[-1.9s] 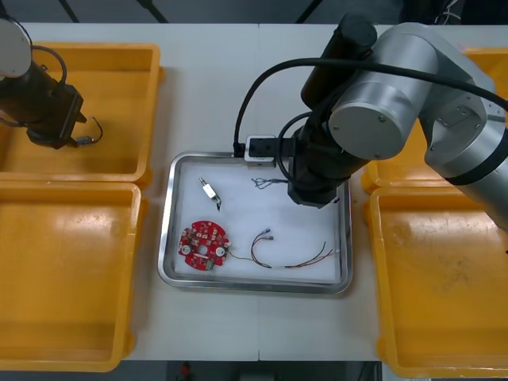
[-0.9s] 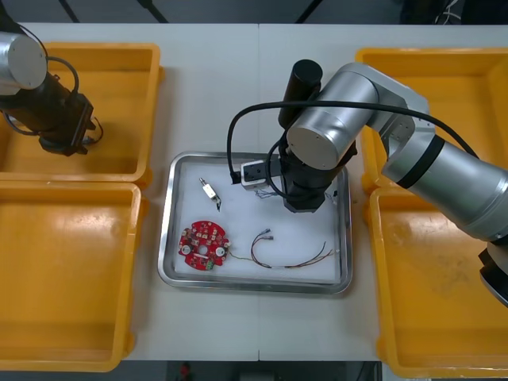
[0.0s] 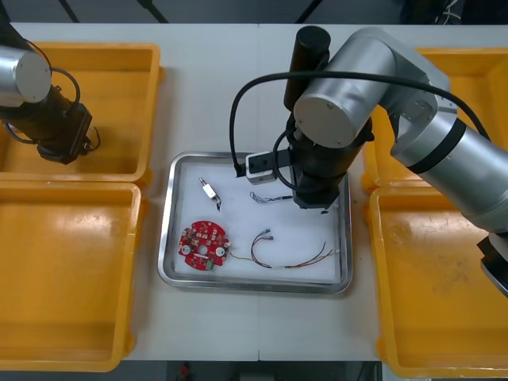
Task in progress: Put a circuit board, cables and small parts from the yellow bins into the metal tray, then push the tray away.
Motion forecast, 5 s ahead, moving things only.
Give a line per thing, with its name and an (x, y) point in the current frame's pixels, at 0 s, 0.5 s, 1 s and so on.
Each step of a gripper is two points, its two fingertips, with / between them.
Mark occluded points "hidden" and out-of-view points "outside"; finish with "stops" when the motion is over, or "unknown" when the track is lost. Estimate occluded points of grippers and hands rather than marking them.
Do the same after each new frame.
small silver part with curved black wire: (85, 146) (82, 142) (72, 139) (101, 133) (129, 135) hidden hidden hidden (229, 191) (230, 195) (230, 196)
robot's left gripper: (90, 147)/(87, 153) (83, 142)/(80, 147) (73, 138)/(67, 142) (103, 131)/(96, 136) (142, 133)/(136, 139) (198, 158)/(192, 163) (227, 172)/(221, 177) (237, 176)/(231, 180) (235, 188)/(230, 193) (236, 195)/(230, 199) (242, 191)/(225, 203)
robot's right gripper: (303, 205)/(300, 180) (321, 168)/(331, 146) (360, 129)/(381, 115) (405, 112)/(433, 109) (438, 132)/(467, 136) (474, 158)/(504, 164) (475, 179)/(506, 186) (475, 204)/(506, 209) stops

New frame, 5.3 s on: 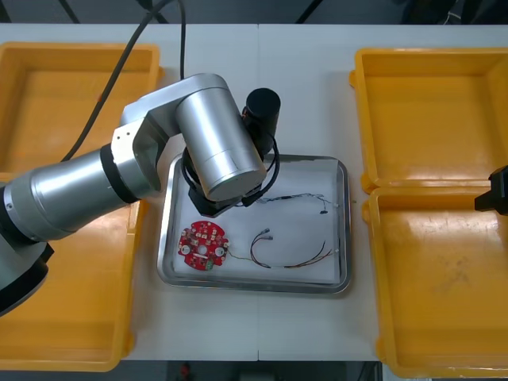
metal tray with white liner: (256, 221) (256, 221) (256, 221) (256, 221) (256, 221) (256, 221) (256, 221) (256, 221) (256, 221) (258, 218) (257, 194)
round red circuit board: (204, 245) (204, 245) (204, 245) (204, 245) (204, 245) (204, 245) (204, 245) (204, 245) (204, 245) (205, 240) (206, 214)
small silver motor: hidden hidden (210, 192) (210, 192) (210, 192) (210, 192) (210, 192) (210, 192) (210, 192) (214, 188) (214, 164)
small silver part with curved black wire: (230, 196) (230, 196) (230, 196) (230, 196) (230, 196) (230, 196) (230, 196) (230, 196) (230, 196) (234, 192) (234, 168)
thin blue-black cable: (294, 198) (294, 198) (294, 198) (294, 198) (294, 198) hidden hidden (294, 198) (294, 198) (296, 197) (295, 173)
robot's left gripper: (243, 192)/(221, 206) (187, 128)/(159, 147) (93, 124)/(58, 128) (41, 169)/(9, 178) (31, 188)/(0, 193) (38, 212)/(7, 216) (41, 210)/(10, 213) stops
robot's right gripper: (476, 207)/(506, 212) (476, 207)/(506, 213) (457, 204)/(487, 207) (389, 205)/(415, 197) (347, 234)/(361, 211) (288, 262)/(293, 233) (258, 284)/(261, 255) (255, 301)/(258, 273) (256, 305)/(258, 277) (254, 287)/(255, 277) (255, 257)/(255, 248)

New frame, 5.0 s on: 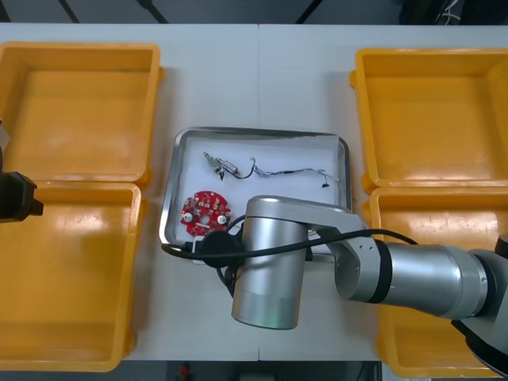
metal tray with white liner: (257, 194) (257, 155) (256, 118) (254, 87) (255, 71) (259, 71) stops
round red circuit board: (206, 214) (208, 178) (208, 141) (209, 109) (211, 92) (214, 92) stops
small silver motor: (214, 164) (212, 132) (211, 99) (212, 68) (215, 53) (218, 53) stops
small silver part with curved black wire: (234, 168) (233, 135) (231, 101) (231, 71) (233, 56) hidden hidden (240, 54) stops
thin blue-black cable: (295, 173) (292, 136) (288, 100) (286, 70) (287, 57) hidden hidden (293, 56) stops
robot's right gripper: (255, 257)/(255, 248) (257, 206)/(257, 199) (258, 169)/(258, 162) (254, 134)/(254, 128) (256, 115)/(256, 110) (264, 131)/(265, 107) (268, 130)/(273, 104) (301, 132)/(316, 107) (376, 135)/(400, 119) (456, 146)/(486, 141) (489, 191)/outside

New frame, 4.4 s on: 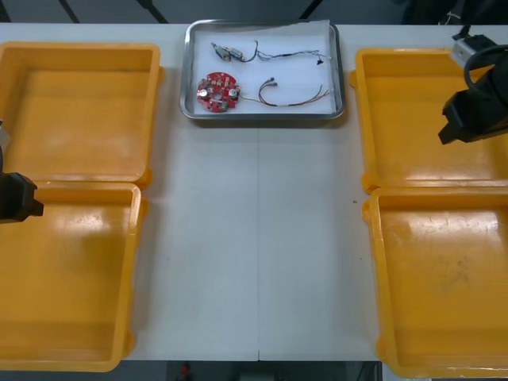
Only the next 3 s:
robot's right gripper: (441, 141)/(470, 134) (488, 182)/outside (489, 201)/outside stops

